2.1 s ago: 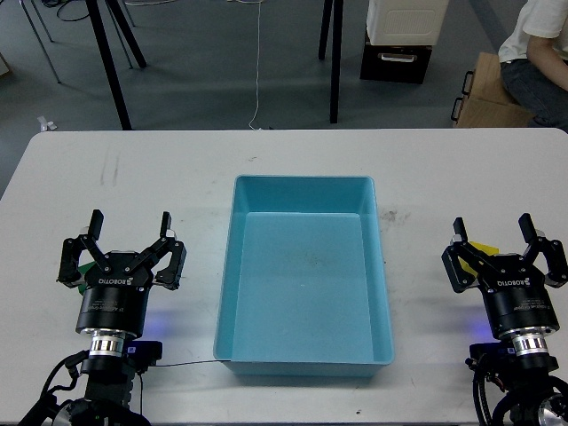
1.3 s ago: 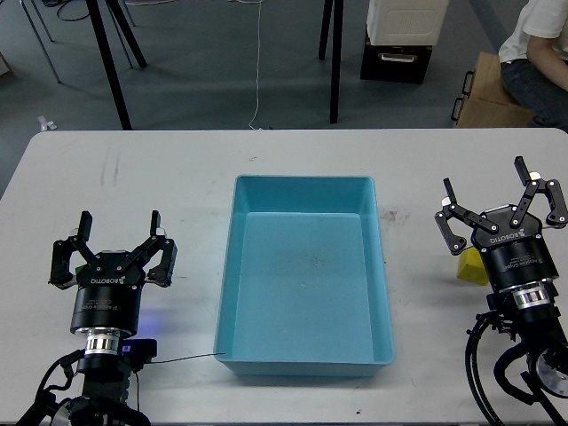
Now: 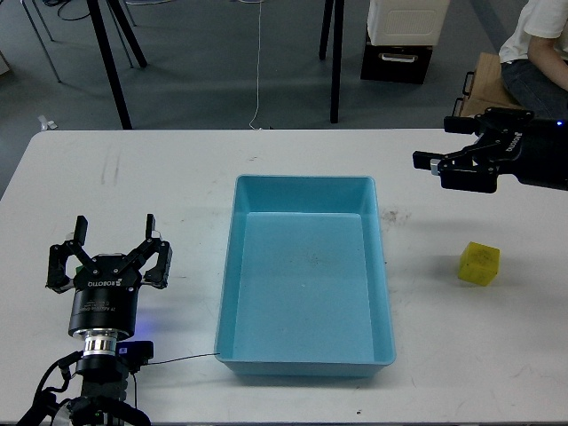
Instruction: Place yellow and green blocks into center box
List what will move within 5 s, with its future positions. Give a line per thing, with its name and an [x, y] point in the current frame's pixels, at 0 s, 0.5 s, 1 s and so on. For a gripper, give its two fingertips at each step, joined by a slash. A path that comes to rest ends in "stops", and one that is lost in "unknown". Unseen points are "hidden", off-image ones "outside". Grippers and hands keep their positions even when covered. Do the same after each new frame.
yellow block: [478, 264] [478, 264] [478, 264] [478, 264] [480, 264] [481, 259] [425, 189] [353, 186] [318, 270] [310, 290] [310, 291]
left gripper: [82, 217]/[151, 216] [83, 215]/[152, 213] [83, 214]/[152, 213] [83, 214]/[152, 213] [83, 215]/[151, 213] [83, 216]/[151, 214] [78, 215]/[147, 213] [71, 212]/[140, 208] [63, 206]/[133, 202] [62, 206]/[133, 201] [52, 199]/[125, 195]
right gripper: [414, 159]/[446, 124] [482, 253]/[507, 206] [479, 269]/[503, 226] [459, 284]/[478, 240] [457, 281]/[475, 243] [462, 271]/[480, 239] [404, 205]/[423, 168] [335, 204]/[348, 164] [305, 289]/[308, 251] [303, 301]/[300, 253] [304, 239]/[313, 186]

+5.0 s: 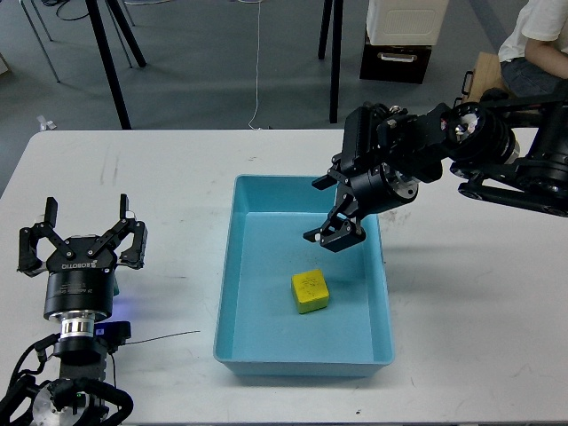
green block: [97, 280] [97, 280] [97, 280] [97, 280] [97, 280] [97, 280] [97, 280] [97, 280] [97, 280] [98, 275] [109, 237]
left gripper: [51, 199]/[124, 195] outside outside [64, 22]/[55, 12] [159, 123]/[125, 92] [175, 237]/[148, 190] [141, 283]/[115, 241] [110, 292]/[82, 255] [96, 300]/[71, 265] [106, 290]/[86, 258] [122, 250]/[97, 224]
right gripper: [304, 236]/[313, 184] [174, 24]/[176, 14] [305, 0]/[327, 0] [521, 38]/[556, 31] [539, 125]/[566, 108] [547, 142]/[566, 121] [546, 150]/[566, 123] [544, 156]/[564, 125] [543, 161]/[562, 128] [542, 162]/[562, 130] [546, 165]/[564, 133]

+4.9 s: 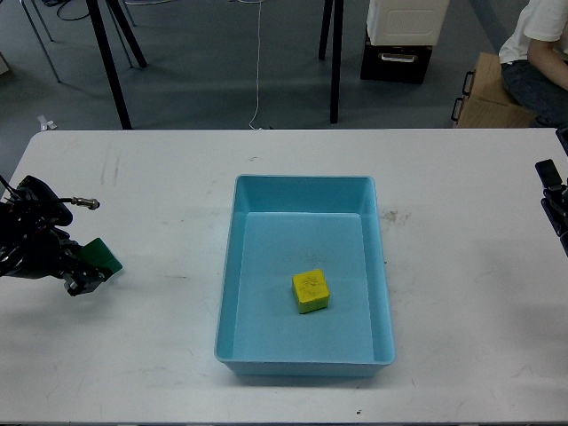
green block: [98, 262] [136, 179] [300, 199] [329, 258] [321, 263] [316, 266] [315, 279] stops
left gripper: [110, 273]/[87, 248] [149, 193]/[121, 167] [308, 223]/[290, 180] [334, 277]/[321, 242] [328, 281]/[314, 246] [323, 284]/[311, 248] [322, 289]/[316, 245] [316, 249]/[305, 199] [255, 106]/[248, 91] [160, 118]/[118, 76] [160, 192]/[99, 165]
right gripper: [542, 162]/[562, 130] [556, 171]/[566, 142] outside outside outside outside outside outside [528, 109]/[566, 100] [532, 100]/[566, 95] [538, 152]/[566, 150]

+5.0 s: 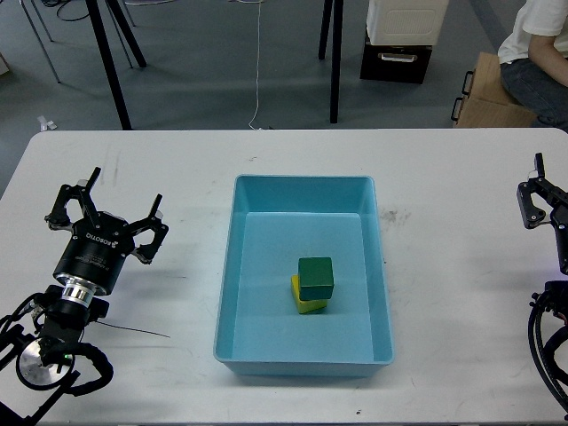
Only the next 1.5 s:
left gripper: [160, 195]/[98, 169] [141, 196]/[74, 185] [158, 198]/[91, 185] [174, 206]/[110, 190]
right gripper: [539, 154]/[566, 153] [541, 164]/[566, 162] [500, 179]/[566, 174] [485, 181]/[556, 174]

